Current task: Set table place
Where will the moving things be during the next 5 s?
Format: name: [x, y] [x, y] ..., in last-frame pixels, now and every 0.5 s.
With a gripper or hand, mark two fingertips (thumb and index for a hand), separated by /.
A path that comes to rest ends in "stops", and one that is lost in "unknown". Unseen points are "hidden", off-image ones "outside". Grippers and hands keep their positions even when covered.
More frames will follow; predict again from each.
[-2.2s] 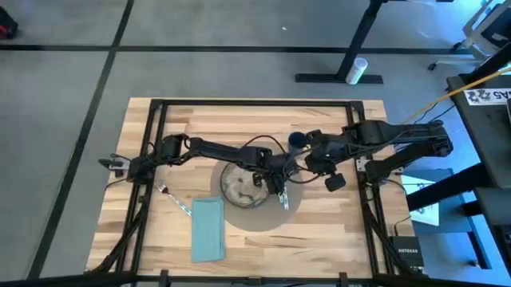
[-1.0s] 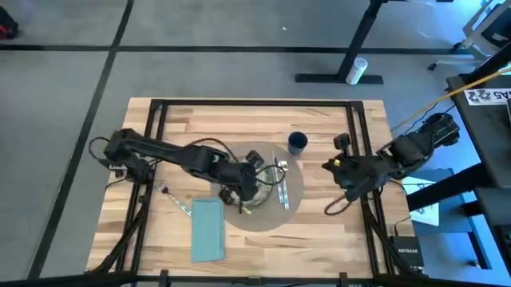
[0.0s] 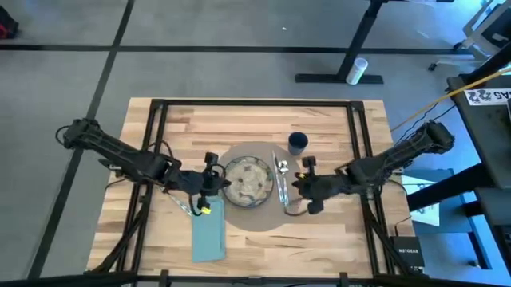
left gripper: [232, 183]/[231, 185] [230, 185]/[230, 188] [229, 186]/[229, 189] [228, 186]/[228, 188] [227, 186]/[227, 188] [227, 186]/[226, 189] [225, 187]/[224, 189] [222, 187]/[221, 189] [220, 188]/[219, 190] [218, 189]/[218, 192] [198, 198]/[196, 202]
right gripper: [291, 183]/[292, 186] [282, 176]/[283, 179] [278, 171]/[279, 174] [279, 167]/[279, 170] [279, 164]/[280, 167] [279, 162]/[280, 165] [281, 163]/[282, 166] [285, 170]/[286, 173] [288, 174]/[289, 177] [292, 177]/[292, 180] [293, 177]/[294, 180]
human hand: outside outside outside outside outside outside [69, 21]/[70, 26] [155, 18]/[152, 24] outside outside outside

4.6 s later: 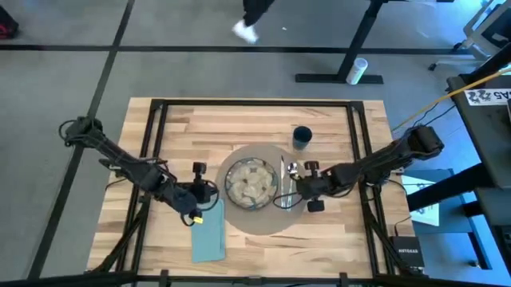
left gripper: [218, 190]/[217, 192] [192, 200]/[190, 205] [182, 199]/[173, 210] [183, 198]/[171, 210] [183, 199]/[172, 210] [183, 199]/[173, 210] [182, 200]/[172, 212] [178, 199]/[167, 213] [178, 198]/[167, 211] [178, 197]/[167, 209] [177, 196]/[168, 207]

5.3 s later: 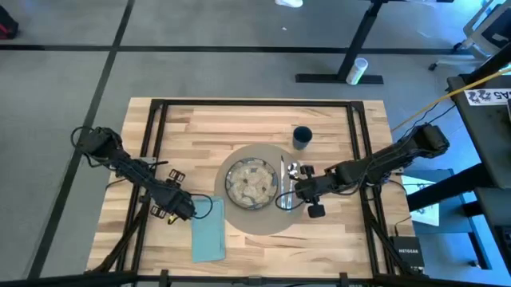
fork with patterned handle: hidden hidden [179, 187] [183, 184] [185, 182] [186, 182] [186, 182] [186, 183] [188, 186] [192, 191] [197, 197]
left gripper: [176, 196]/[168, 206] [176, 197]/[170, 205] [176, 188]/[172, 193] [179, 182]/[177, 186] [182, 180]/[181, 184] [184, 180]/[184, 184] [186, 179]/[185, 184] [184, 180]/[183, 184] [185, 182]/[183, 186] [190, 188]/[190, 191] [195, 195]/[197, 196]

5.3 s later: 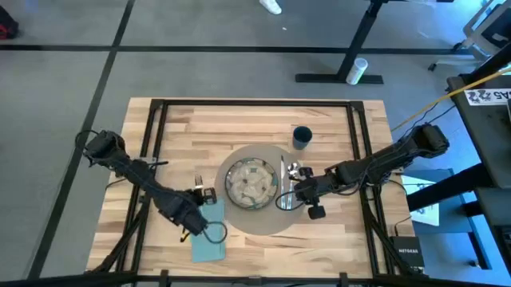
fork with patterned handle: [200, 200] [202, 211] [205, 221] [206, 226] [206, 226] [206, 226] [206, 228] [206, 228] [205, 225] stops
left gripper: [198, 199]/[201, 199] [201, 208]/[204, 208] [203, 218]/[207, 218] [204, 223]/[208, 223] [203, 223]/[209, 223] [201, 220]/[210, 220] [202, 214]/[209, 214] [204, 207]/[209, 208] [204, 203]/[209, 204] [204, 199]/[208, 200] [200, 196]/[204, 197]

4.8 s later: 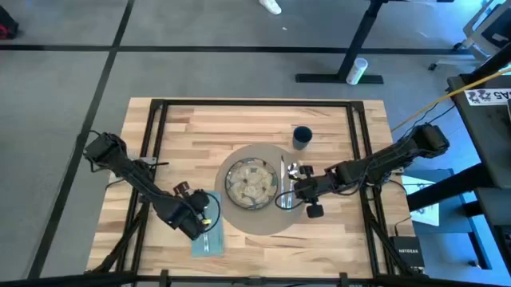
fork with patterned handle: [205, 224] [204, 221] [204, 210] [202, 198] stops
light blue folded napkin: [207, 224] [205, 221] [205, 210] [203, 198] stops
left gripper: [202, 197]/[206, 199] [197, 194]/[201, 195] [196, 183]/[200, 185] [195, 173]/[199, 174] [196, 169]/[200, 171] [192, 175]/[196, 177] [184, 191]/[188, 193] [183, 194]/[187, 196] [185, 196]/[189, 198] [186, 198]/[190, 200] [187, 200]/[191, 202]
right gripper: [294, 179]/[295, 182] [294, 179]/[295, 182] [294, 179]/[295, 182] [294, 179]/[295, 182] [294, 179]/[295, 182] [294, 179]/[295, 182] [294, 179]/[295, 182] [294, 179]/[295, 182] [294, 179]/[295, 182] [294, 176]/[294, 179] [295, 162]/[296, 167]

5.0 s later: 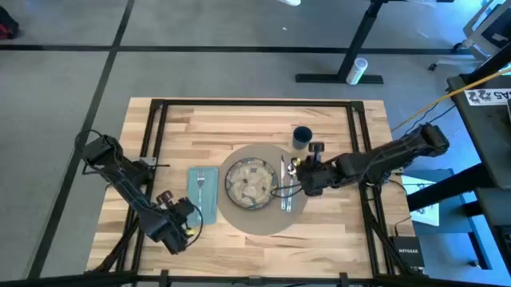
left gripper: [187, 200]/[191, 203] [187, 198]/[191, 201] [188, 198]/[192, 200] [188, 197]/[192, 199] [189, 197]/[192, 200] [190, 200]/[193, 203] [191, 203]/[193, 206] [195, 215]/[195, 217] [206, 219]/[205, 222] [208, 211]/[207, 214] [206, 200]/[205, 202]
right gripper: [295, 163]/[295, 167] [298, 140]/[299, 147] [297, 131]/[297, 143] [295, 134]/[294, 146] [295, 136]/[293, 148] [296, 136]/[296, 147] [297, 136]/[299, 146] [300, 156]/[302, 163] [298, 184]/[300, 187] [304, 186]/[306, 188] [313, 178]/[314, 180]

